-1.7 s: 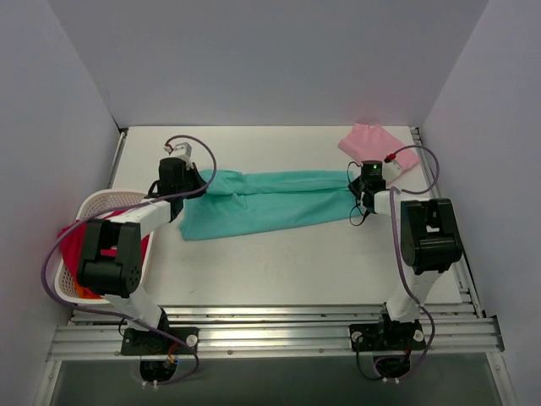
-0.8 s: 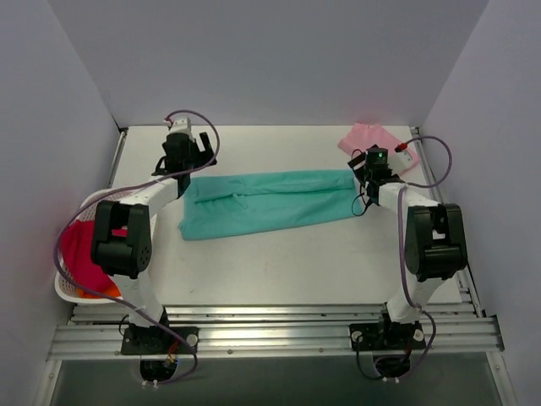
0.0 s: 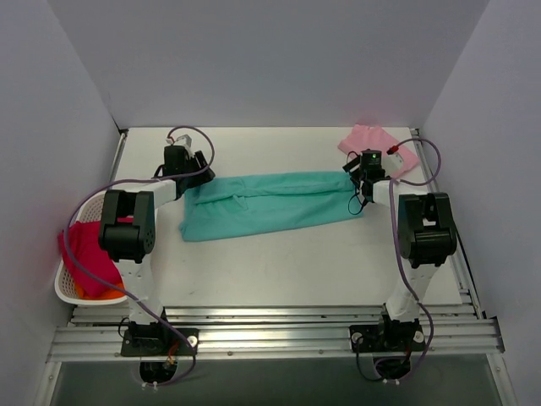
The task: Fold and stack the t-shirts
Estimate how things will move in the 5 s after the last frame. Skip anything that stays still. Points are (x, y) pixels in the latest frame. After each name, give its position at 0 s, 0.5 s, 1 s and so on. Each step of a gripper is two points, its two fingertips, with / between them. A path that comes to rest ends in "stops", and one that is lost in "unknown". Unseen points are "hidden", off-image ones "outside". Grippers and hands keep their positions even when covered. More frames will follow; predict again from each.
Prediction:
teal t-shirt: (266, 204) (267, 204) (267, 204) (267, 205) (267, 206) (267, 206) (270, 196) (268, 183) (266, 176) stops
left gripper: (200, 152)/(213, 175) (201, 166)/(211, 181) (203, 179)/(208, 187) (209, 200)/(212, 205) (206, 197)/(216, 217) (209, 192)/(220, 220) (208, 189)/(213, 198) (208, 144)/(217, 161) (197, 108)/(213, 134) (230, 134)/(249, 158) (300, 181)/(322, 200)
right gripper: (344, 168)/(366, 151) (345, 171)/(367, 154) (345, 174)/(368, 156) (345, 179)/(370, 161) (344, 177)/(370, 158) (338, 166)/(363, 147) (341, 162)/(366, 143) (346, 160)/(372, 143) (349, 163)/(375, 146) (354, 162)/(384, 146) (366, 158)/(400, 142)

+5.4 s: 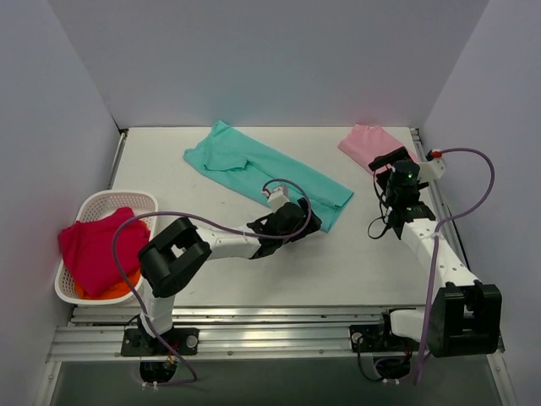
teal t-shirt: (266, 176) (266, 176) (268, 175) (257, 182) (246, 192) (237, 203) (237, 203) (235, 205) (259, 200) (265, 199) (264, 200)
left gripper: (302, 199)/(320, 224) (313, 195)/(332, 220) (317, 214)/(325, 223) (286, 236)/(291, 241) (244, 237)/(255, 251) (201, 231)/(222, 257) (199, 225)/(221, 252) (195, 224)/(218, 250) (194, 224)/(218, 250) (198, 224)/(228, 245) (202, 223)/(241, 237)
right gripper: (369, 166)/(403, 148) (373, 167)/(407, 150) (378, 169)/(413, 153) (377, 170)/(412, 154) (326, 160)/(351, 139) (260, 146)/(274, 119) (245, 153)/(257, 128) (235, 168)/(242, 155) (272, 169)/(275, 162) (280, 179)/(285, 168) (278, 192)/(286, 174)

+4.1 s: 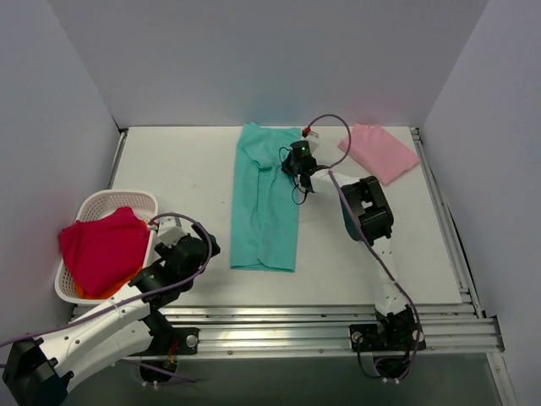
left gripper: (194, 224)/(218, 250) (199, 224)/(231, 243) (203, 223)/(244, 235) (208, 222)/(258, 227) (228, 237)/(251, 253) (239, 247)/(256, 269) (240, 250)/(256, 270) (241, 255)/(252, 270) (241, 263)/(246, 267) (238, 269)/(242, 272) (234, 246)/(238, 250)
right gripper: (282, 169)/(285, 164) (280, 182)/(286, 170) (277, 195)/(287, 175) (275, 209)/(287, 181) (292, 264)/(303, 235) (285, 270)/(297, 243) (285, 269)/(295, 251) (289, 270)/(295, 262) (290, 269)/(295, 262) (293, 267)/(297, 262) (283, 245)/(287, 240)

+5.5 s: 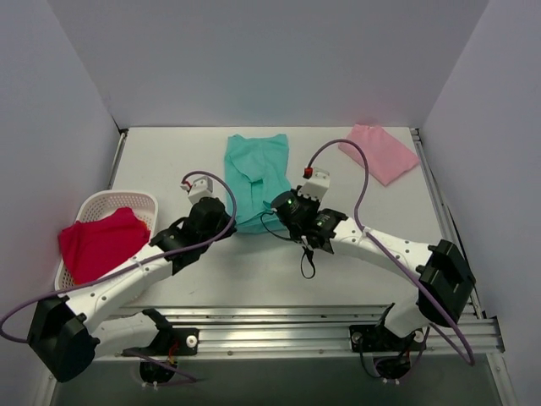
teal t-shirt: (258, 184) (260, 184) (260, 181) (257, 176) (257, 176) (257, 176) (257, 174) (257, 168) stops
left gripper: (232, 223)/(236, 228) (237, 196)/(241, 201) (229, 178)/(235, 186) (218, 143)/(234, 168) (192, 121)/(216, 141) (193, 137)/(217, 158) (195, 144)/(220, 166) (196, 145)/(220, 166) (198, 147)/(222, 168) (214, 168)/(236, 190) (224, 175)/(248, 197)
right gripper: (272, 207)/(276, 202) (270, 178)/(273, 174) (266, 170)/(269, 166) (270, 166)/(274, 161) (284, 165)/(288, 159) (255, 175)/(259, 171) (251, 174)/(255, 170) (259, 164)/(263, 158) (255, 146)/(268, 123) (294, 162)/(313, 137) (294, 192)/(312, 168)

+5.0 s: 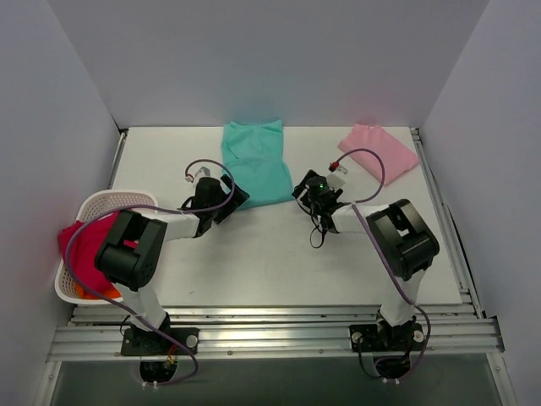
teal t-shirt: (257, 165) (257, 165) (258, 166) (261, 172) (270, 197) (276, 197) (280, 194) (283, 190) (288, 172) stops
left gripper: (225, 175)/(249, 197) (224, 173)/(248, 193) (227, 182)/(246, 197) (236, 207)/(241, 211) (240, 214)/(244, 218) (244, 196)/(247, 199) (253, 178)/(256, 181) (253, 169)/(258, 174) (248, 105)/(274, 126) (212, 107)/(242, 126) (202, 103)/(228, 126)
right gripper: (293, 195)/(311, 171) (281, 197)/(295, 178) (283, 202)/(288, 195) (281, 211)/(286, 205) (282, 229)/(286, 223) (288, 214)/(292, 209) (293, 201)/(297, 196) (289, 185)/(294, 179) (302, 150)/(309, 139) (308, 135)/(328, 112) (313, 149)/(333, 125)

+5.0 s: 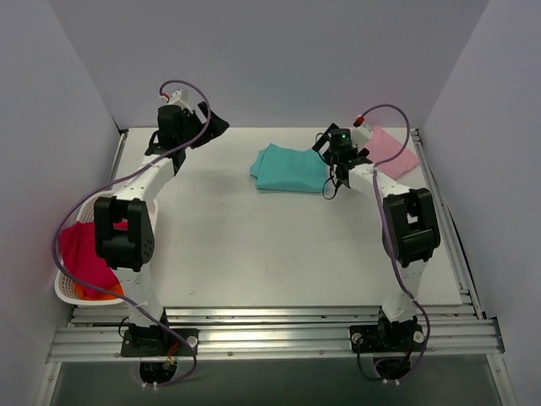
teal t-shirt: (290, 169) (287, 169) (270, 167) (262, 167) (274, 146) (336, 137) (369, 143) (350, 148) (345, 150) stops
folded pink t-shirt: (378, 153) (378, 153) (378, 153) (378, 153) (378, 153) (378, 153) (386, 157) (398, 156) stops
left gripper: (202, 102)/(228, 125) (204, 110)/(226, 135) (204, 111)/(226, 136) (204, 115)/(226, 141) (204, 116)/(226, 141) (202, 117)/(225, 141) (203, 117)/(226, 141) (202, 116)/(226, 141) (203, 115)/(228, 140) (205, 115)/(229, 140) (207, 119)/(230, 144)
right gripper: (314, 148)/(334, 124) (308, 163)/(324, 141) (297, 169)/(303, 162) (288, 161)/(292, 157) (290, 123)/(294, 119) (360, 119)/(364, 115) (380, 123)/(401, 107) (339, 118)/(364, 90) (335, 143)/(354, 117) (352, 161)/(358, 153) (348, 161)/(352, 155)

